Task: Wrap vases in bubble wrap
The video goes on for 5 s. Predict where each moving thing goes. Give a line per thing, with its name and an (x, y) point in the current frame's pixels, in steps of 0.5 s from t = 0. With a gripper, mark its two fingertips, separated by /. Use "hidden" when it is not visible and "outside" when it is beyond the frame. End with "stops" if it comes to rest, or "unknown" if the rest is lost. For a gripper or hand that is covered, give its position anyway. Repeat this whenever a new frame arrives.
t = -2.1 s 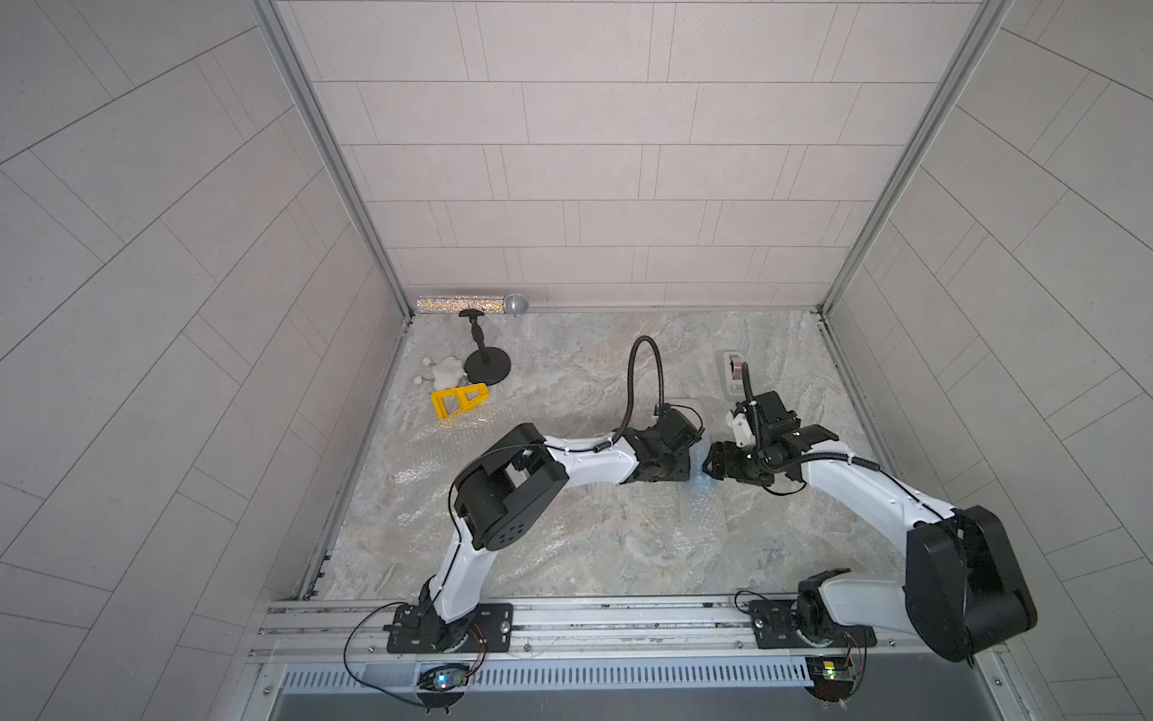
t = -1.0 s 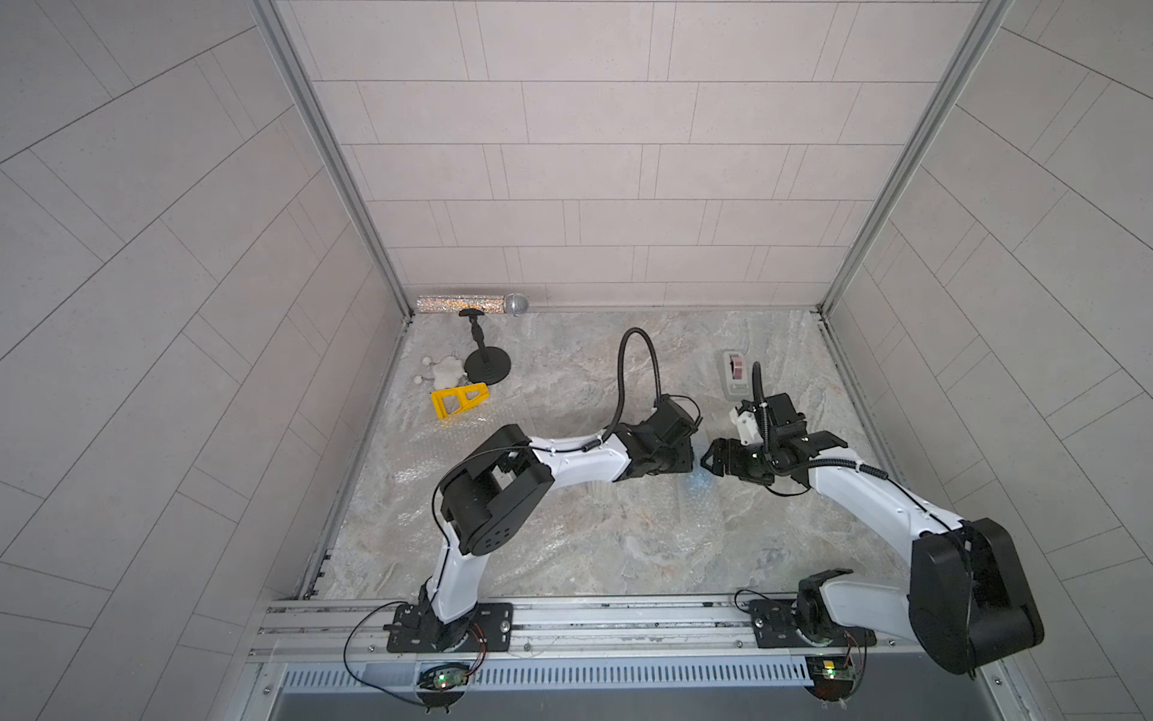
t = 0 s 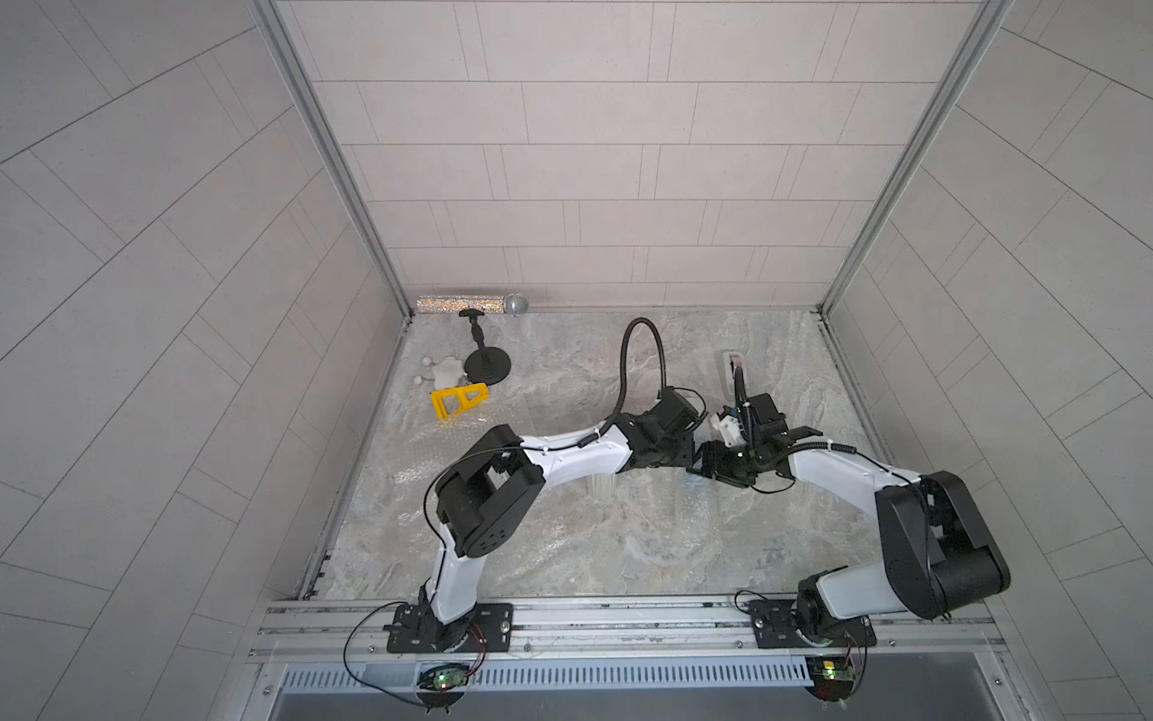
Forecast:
left gripper: (692, 465)/(694, 454) (690, 466)/(690, 455) (687, 470)/(687, 459) (690, 467)/(690, 456) (686, 465)/(690, 454) (698, 461)/(703, 451) (710, 458)/(715, 447) (714, 458)/(718, 448) stops
right gripper: (686, 469)/(695, 474) (702, 463)/(712, 472) (703, 463)/(713, 472) (700, 465)/(711, 473) (685, 467)/(694, 472) (694, 464)/(703, 470) (703, 461)/(712, 469) (712, 460)/(721, 467) (719, 452)/(726, 461) (717, 451)/(722, 460) (724, 442)/(730, 451)

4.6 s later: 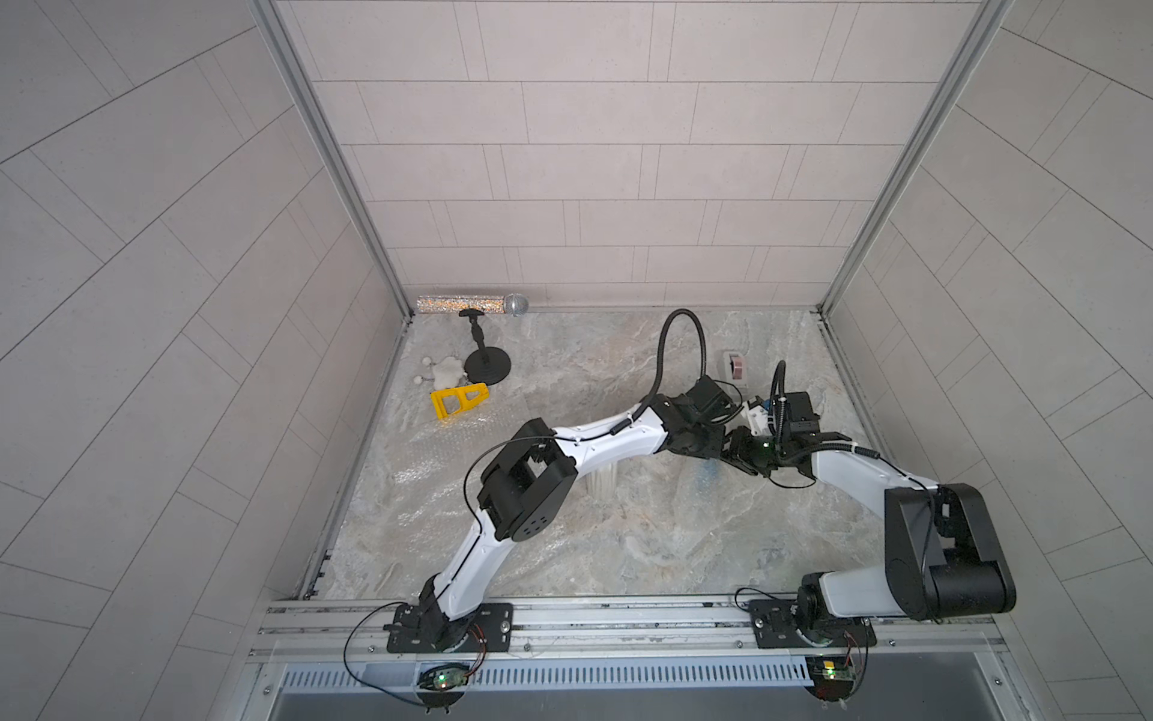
left gripper: (717, 458)/(722, 447) (722, 462)/(726, 450) (726, 465)/(730, 453) (728, 467)/(731, 454) (724, 472)/(728, 458) (726, 483)/(728, 467) (720, 494)/(725, 476) (720, 490)/(726, 472) (725, 488)/(729, 470) (724, 490)/(730, 474) (706, 477)/(713, 462)
right gripper: (719, 451)/(724, 460) (726, 440)/(731, 449) (731, 431)/(737, 440) (730, 431)/(735, 442) (722, 431)/(728, 440) (726, 433)/(731, 443) (729, 437)/(734, 448) (727, 439)/(732, 449) (727, 440)/(733, 449) (728, 442)/(733, 451) (728, 431)/(735, 440)

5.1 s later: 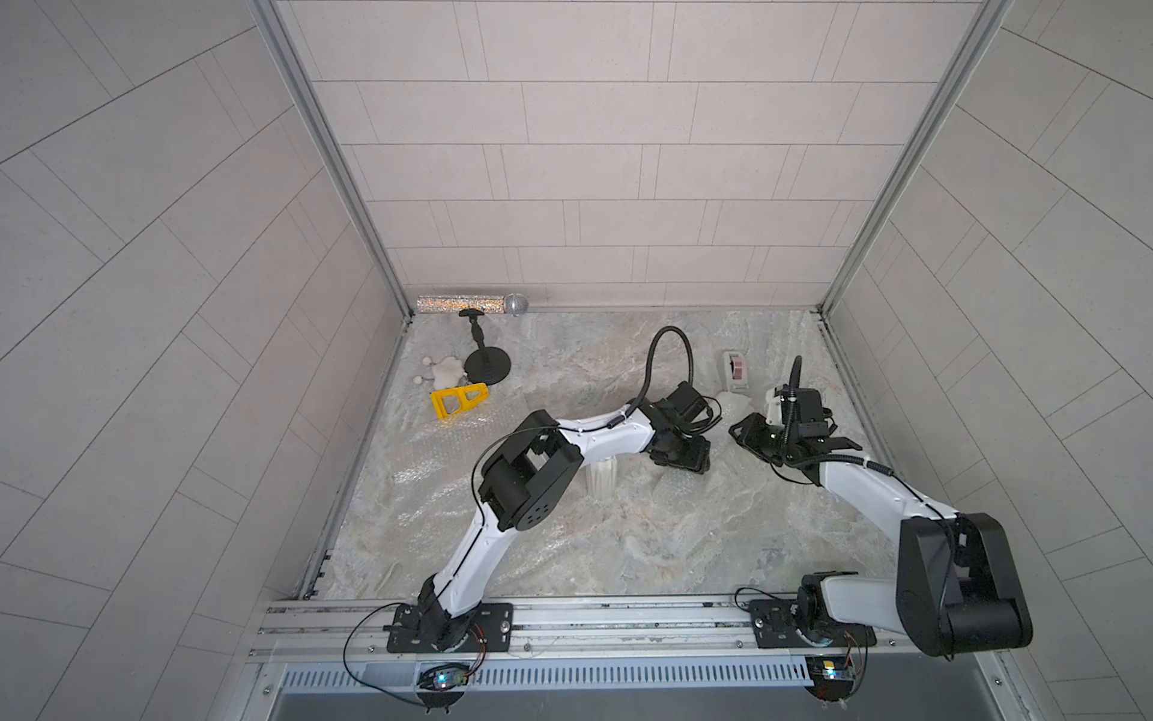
blue vase: (701, 443) (684, 432) (667, 424) (656, 422) stops
bubble wrap sheet: (701, 445) (685, 434) (668, 425) (658, 422) stops
left gripper: (703, 474)/(710, 460) (690, 453)/(696, 440) (672, 443)/(677, 430) (659, 440)/(665, 427) stops
right gripper: (728, 429)/(735, 438) (739, 390)/(747, 399) (740, 372)/(748, 380) (734, 368)/(744, 377) (731, 365)/(743, 377) (729, 368)/(740, 380) (728, 369)/(738, 379) (732, 376)/(737, 381) (737, 377)/(739, 381) (738, 375)/(740, 379) (743, 366)/(746, 371)

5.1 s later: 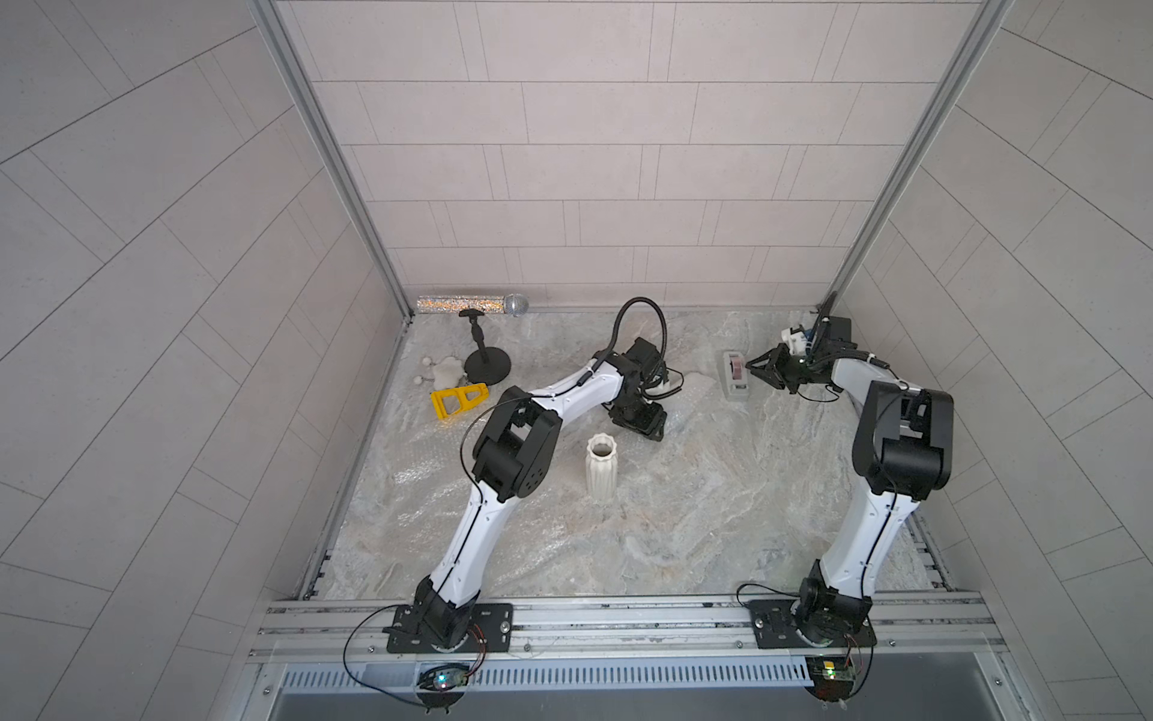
right gripper: (744, 364)/(748, 370) (738, 372)/(745, 380) (731, 370)/(739, 379) (731, 371)/(737, 379) (733, 375)/(735, 379) (735, 374)/(737, 377) (737, 372)/(739, 376) (739, 374)/(740, 378) (739, 397)/(740, 400) (737, 392)/(742, 398) (736, 387)/(744, 397)

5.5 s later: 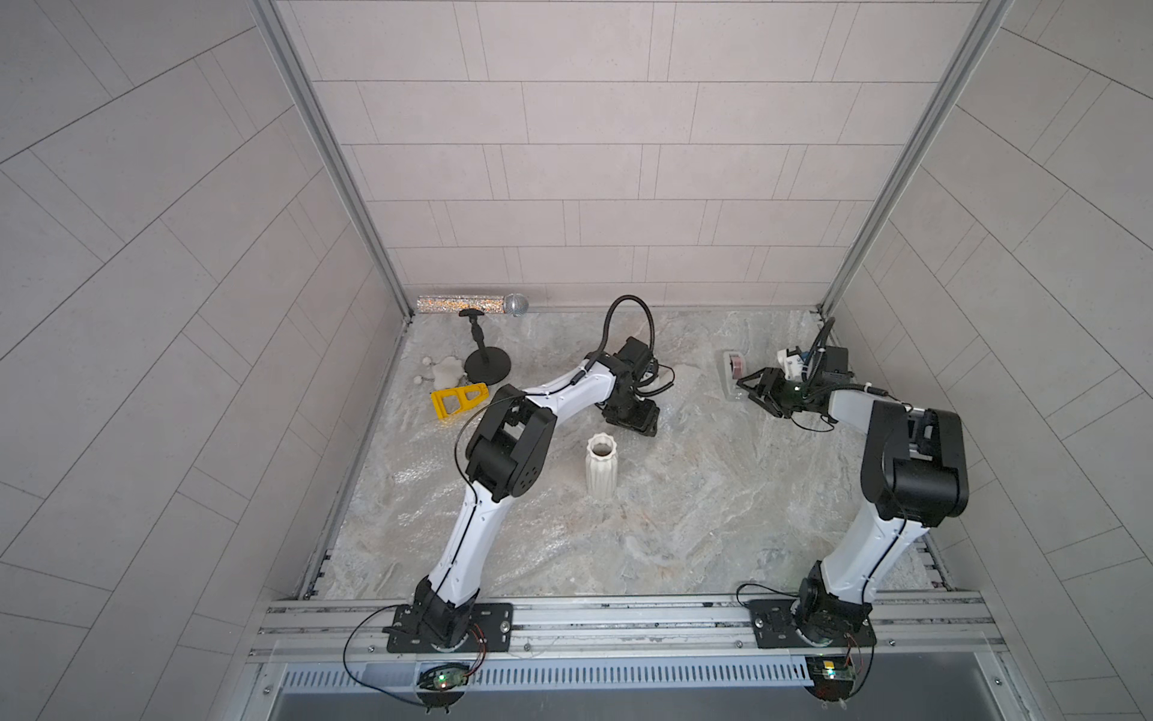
right gripper: (735, 382)/(746, 395) (732, 389)/(740, 398) (729, 395)/(734, 401) (727, 400)/(730, 404) (731, 401)/(733, 405) (733, 400)/(735, 404) (750, 404)/(751, 408) (758, 401)/(760, 404) (681, 427)/(683, 433) (665, 429)/(667, 434) (663, 433)/(665, 436)

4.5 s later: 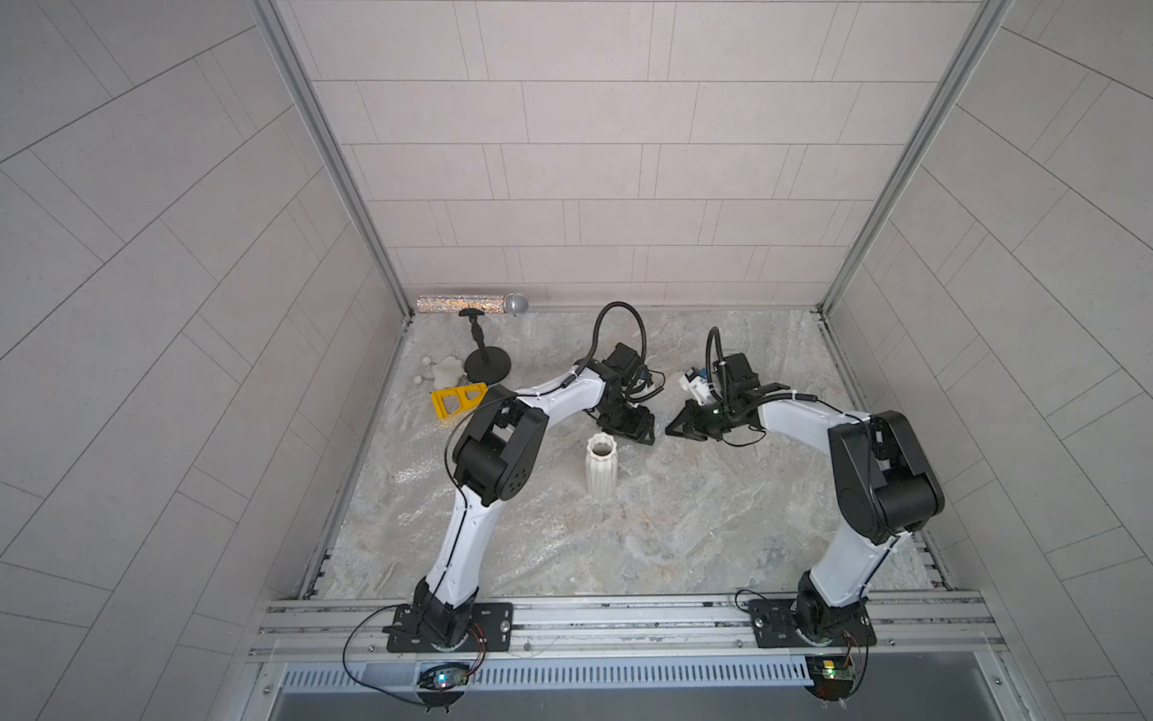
left gripper: (650, 445)/(654, 433) (650, 445)/(654, 433) (654, 442)/(660, 429) (658, 435)/(664, 423) (660, 428)/(665, 416) (657, 427)/(663, 415) (654, 426)/(663, 416) stops

